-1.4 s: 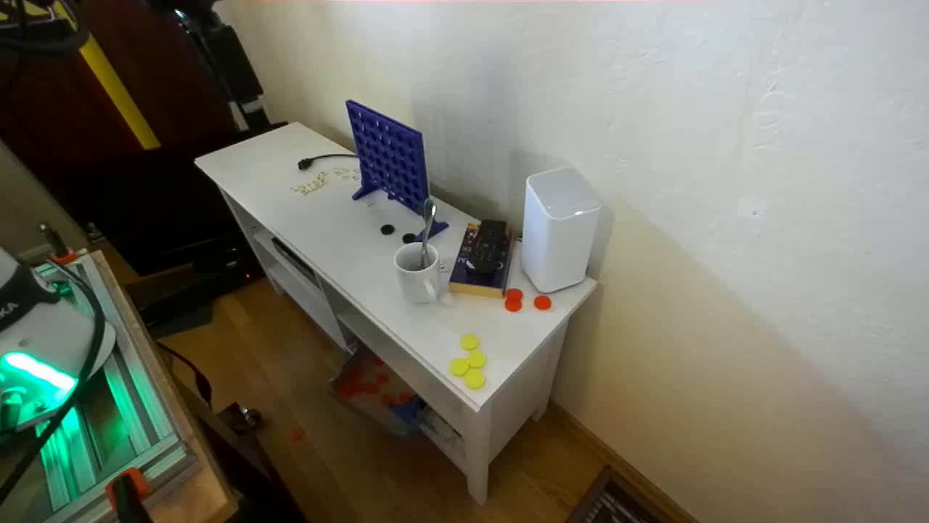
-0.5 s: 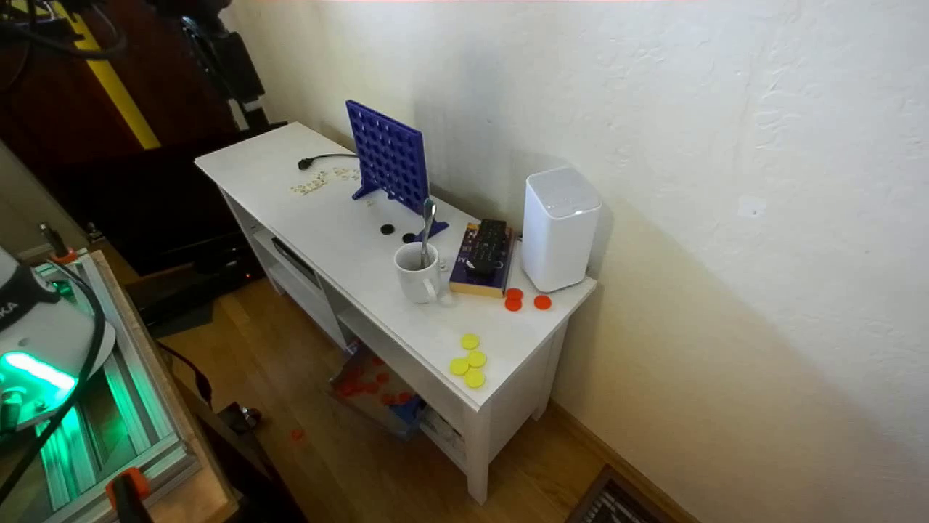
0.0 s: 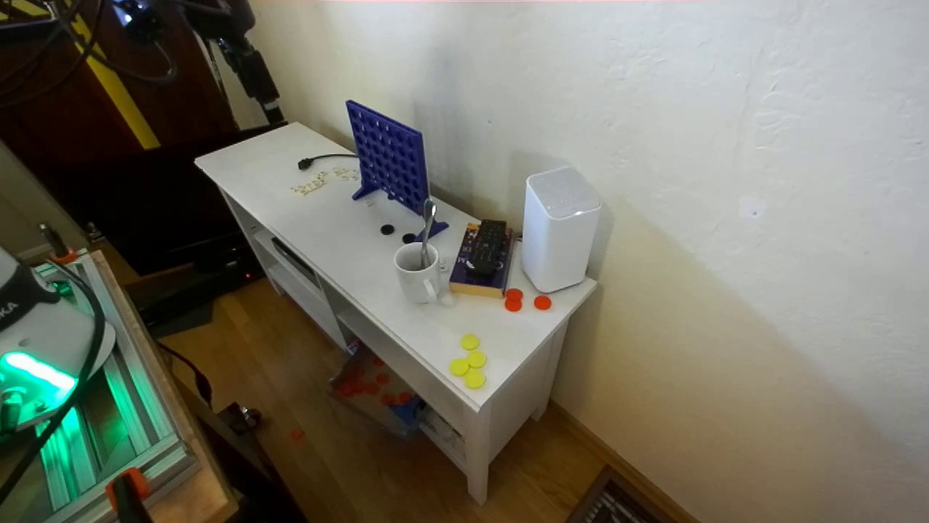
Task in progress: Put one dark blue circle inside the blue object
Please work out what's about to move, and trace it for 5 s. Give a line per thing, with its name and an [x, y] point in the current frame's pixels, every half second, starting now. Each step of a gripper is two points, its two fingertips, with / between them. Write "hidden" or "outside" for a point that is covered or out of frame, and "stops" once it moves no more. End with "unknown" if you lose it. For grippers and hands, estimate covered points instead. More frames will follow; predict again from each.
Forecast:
gripper: [279, 120]/[259, 96] [312, 146]/[295, 128] [337, 172]/[323, 157] [336, 182]/[318, 166] [351, 190]/[330, 174] [366, 203]/[344, 187] [379, 213]/[358, 196] [382, 214]/[361, 197] [387, 213]/[367, 196] [396, 223]/[377, 206] [394, 231]/[375, 213]

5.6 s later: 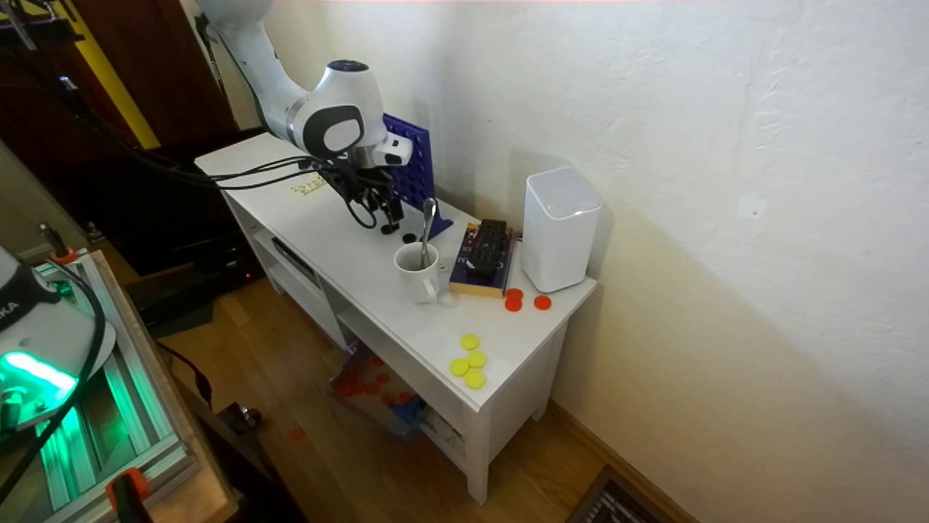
dark blue disc: [388, 230] [388, 230] [388, 230] [388, 230] [388, 230] [374, 217] [351, 166] [358, 92] [373, 48] [397, 79] [406, 92]
gripper: [394, 230]/[375, 212] [397, 234]/[378, 216] [399, 236]/[383, 221] [398, 235]/[387, 224] [394, 233]/[387, 226] [383, 219]/[376, 212] [360, 165]/[352, 158] [363, 87]/[353, 78] [378, 45]/[367, 36] [405, 77]/[396, 68] [411, 91]/[402, 82]

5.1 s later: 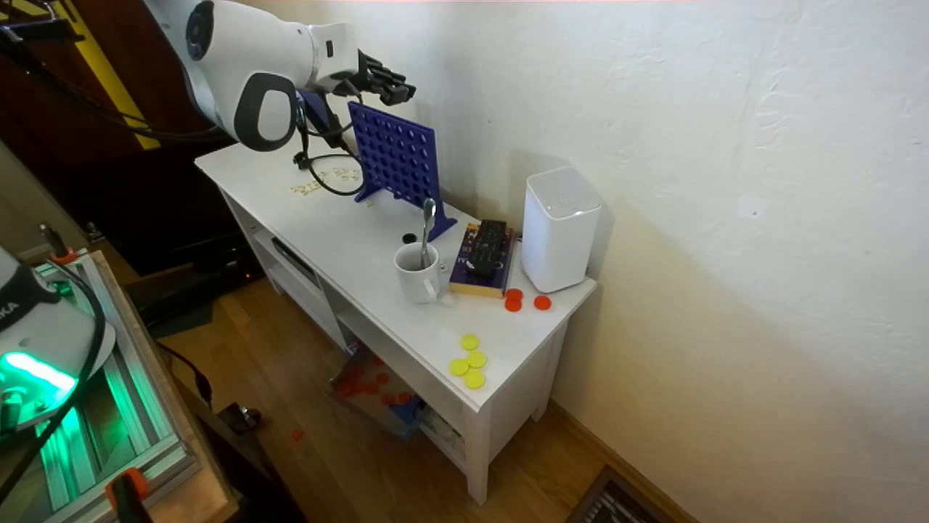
dark blue disc: [406, 93] [405, 99] [412, 96] [416, 99] [415, 109] [410, 108] [408, 111] stops
gripper: [411, 91]/[402, 82] [413, 97]/[404, 88] [413, 97]/[403, 88] [428, 91]/[418, 82] [425, 105]/[414, 96] [415, 102]/[405, 92] stops

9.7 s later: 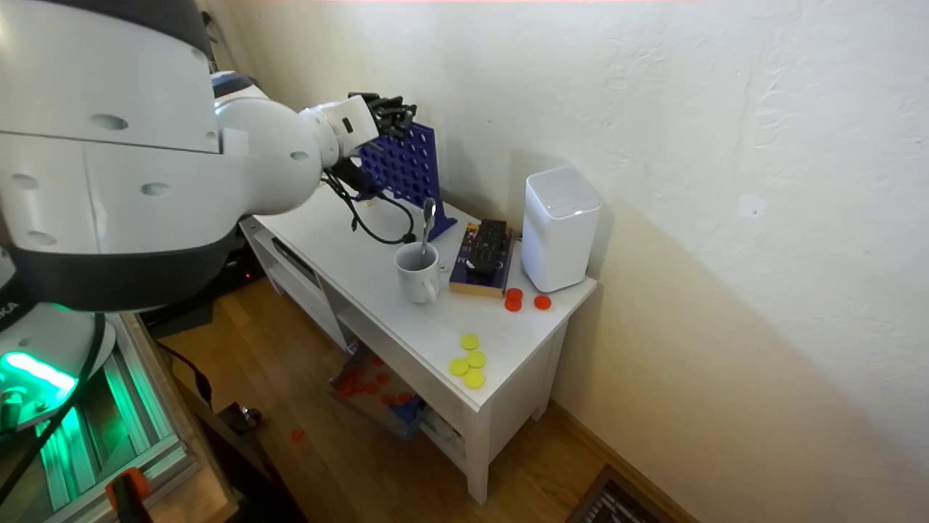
dark blue disc: [406, 118] [408, 118] [409, 119] [411, 119] [411, 119] [415, 121] [414, 148] [412, 176] [410, 198] stops
gripper: [413, 111]/[401, 104] [426, 110]/[415, 103] [423, 110]/[411, 102] [418, 112]/[407, 105] [419, 112]/[407, 105] [422, 113]/[411, 105] [419, 116]/[408, 108] [413, 121]/[401, 113] [411, 119]/[385, 101] [398, 59]/[358, 45] outside

